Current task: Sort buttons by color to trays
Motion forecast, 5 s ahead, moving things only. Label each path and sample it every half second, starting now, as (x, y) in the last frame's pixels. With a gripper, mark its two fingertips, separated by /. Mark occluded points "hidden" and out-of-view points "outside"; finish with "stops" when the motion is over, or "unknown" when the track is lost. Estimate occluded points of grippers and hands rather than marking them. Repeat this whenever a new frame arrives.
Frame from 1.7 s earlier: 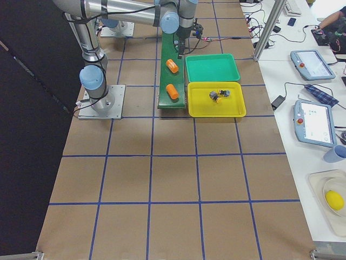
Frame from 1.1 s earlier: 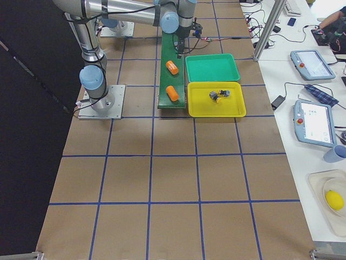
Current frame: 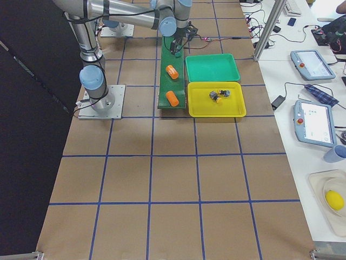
plain orange cylinder: (172, 99) (172, 107) (173, 115) (178, 120) (184, 124) (187, 126) stops
orange cylinder with white print: (172, 72) (172, 74) (172, 76) (172, 78) (172, 80) (172, 82) (173, 84) (173, 86) (173, 88) (173, 90) (173, 92)
green push button: (177, 52) (177, 53) (177, 55) (177, 57) (177, 59) (177, 60) (176, 62) (176, 64) (178, 63) (184, 57) (189, 54)
robot's right gripper: (180, 45)/(173, 54) (180, 46)/(171, 53) (182, 46)/(171, 51) (184, 48)/(173, 52) (187, 54)/(175, 57) (186, 56)/(174, 59) (186, 57)/(175, 60) (183, 60)/(172, 62) (179, 62)/(174, 63) (184, 57)/(179, 58) (193, 46)/(189, 49)

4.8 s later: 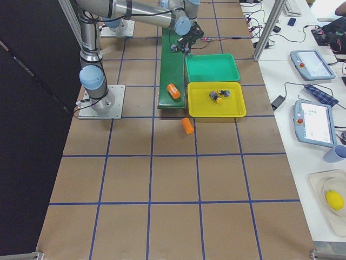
orange cylinder with white print: (173, 91) (173, 94) (173, 96) (173, 99) (173, 102) (176, 112) (178, 122) (180, 129) stops
green push button: (188, 53) (192, 57) (197, 61) (200, 64) (200, 64) (200, 64) (200, 64) (200, 64) (200, 64) (200, 64) (197, 63)
green push button: (176, 48) (176, 50) (177, 52) (177, 54) (176, 55) (177, 56) (178, 57) (182, 54) (195, 45) (207, 40) (215, 54)
robot's right gripper: (190, 48)/(185, 50) (199, 46)/(195, 50) (201, 45)/(193, 52) (188, 44)/(182, 52) (181, 48)/(177, 56) (176, 54)/(173, 62) (173, 59)/(172, 63) (178, 55)/(176, 58) (194, 43)/(193, 48) (203, 39)/(202, 44) (203, 35)/(201, 46)

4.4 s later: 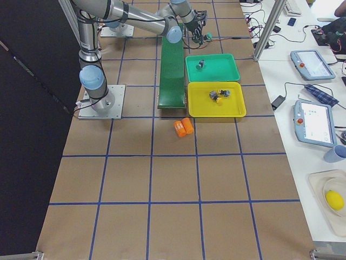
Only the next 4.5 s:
green push button: (205, 38) (214, 52) (223, 65) (224, 68) stops
robot's right gripper: (203, 39)/(202, 44) (203, 35)/(201, 46) (202, 35)/(200, 46) (193, 37)/(192, 46) (187, 44)/(186, 53) (187, 42)/(185, 52) (183, 43)/(183, 53) (181, 44)/(180, 54) (180, 43)/(180, 53) (175, 42)/(174, 52)

